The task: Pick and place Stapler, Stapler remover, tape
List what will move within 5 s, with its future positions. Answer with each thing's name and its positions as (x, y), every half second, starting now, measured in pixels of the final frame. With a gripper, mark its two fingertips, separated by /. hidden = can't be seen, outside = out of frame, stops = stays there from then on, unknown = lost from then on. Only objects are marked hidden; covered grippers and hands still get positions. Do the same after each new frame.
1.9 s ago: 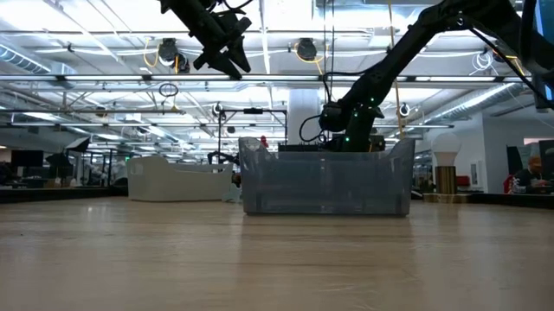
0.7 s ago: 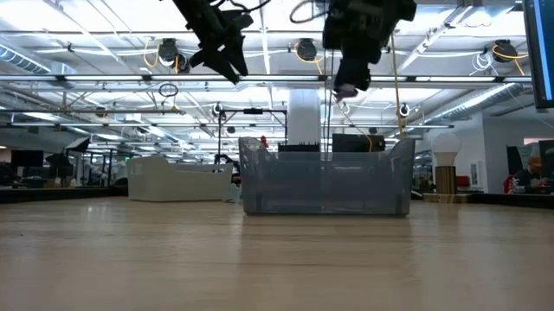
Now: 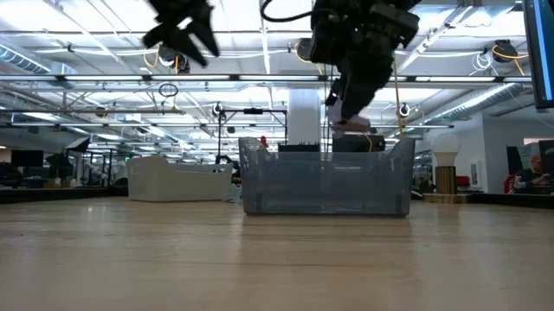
pink stapler: (348, 118) (350, 175) (349, 186) (348, 197) stops
pale green stapler: (236, 194) (236, 194) (236, 194) (236, 194) (236, 194) (236, 194) (236, 194) (236, 194) (238, 185) (253, 139) (285, 87)
robot's left gripper: (212, 63)/(224, 56) (188, 76)/(195, 62) (183, 82)/(190, 67) (188, 75)/(194, 58) (224, 97)/(232, 88) (237, 147)/(241, 145) (235, 173)/(231, 177) (239, 184)/(235, 189) (238, 197)/(238, 197) (260, 139)/(260, 139) (289, 64)/(289, 64)
robot's right gripper: (345, 117)/(343, 120) (347, 168)/(346, 170) (345, 187)/(343, 190) (331, 123)/(327, 131) (351, 32)/(349, 39) (383, 40)/(383, 46) (391, 47)/(391, 54) (394, 64)/(394, 70) (393, 70)/(394, 76) (393, 68)/(394, 74) (408, 62)/(409, 68)

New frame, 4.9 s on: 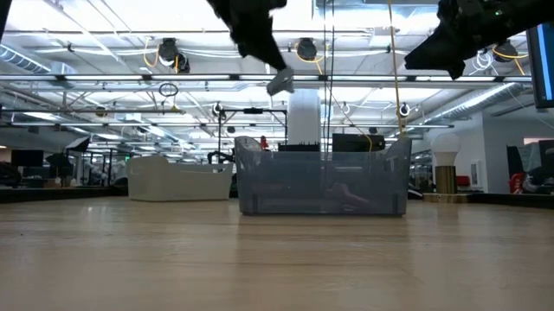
pale green stapler: (280, 82) (304, 106) (298, 143) (289, 177) (292, 183) (296, 189) (299, 194) stops
robot's left gripper: (284, 71)/(284, 71) (309, 82)/(309, 82) (304, 133)/(304, 133) (296, 162)/(296, 162) (299, 160)/(300, 160) (299, 134)/(307, 126) (276, 13)/outside outside (234, 74)/(237, 55) (178, 68)/(175, 52) (146, 91)/(142, 78)
robot's right gripper: (405, 61)/(405, 67) (420, 80)/(418, 88) (415, 116)/(414, 124) (415, 124)/(415, 133) (415, 125)/(415, 135) (416, 126)/(414, 133) (411, 115)/(409, 122) (411, 130)/(411, 135) (412, 125)/(411, 131) stops

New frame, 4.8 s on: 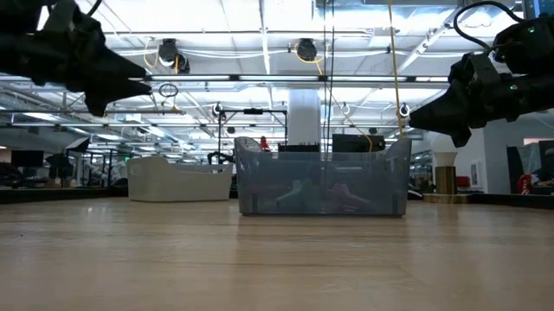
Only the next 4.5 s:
robot's left gripper: (153, 86)/(150, 72) (140, 102)/(138, 90) (133, 107)/(132, 96) stops
robot's right gripper: (411, 125)/(411, 131) (409, 115)/(408, 121) (419, 101)/(419, 107) (425, 118)/(426, 123) stops

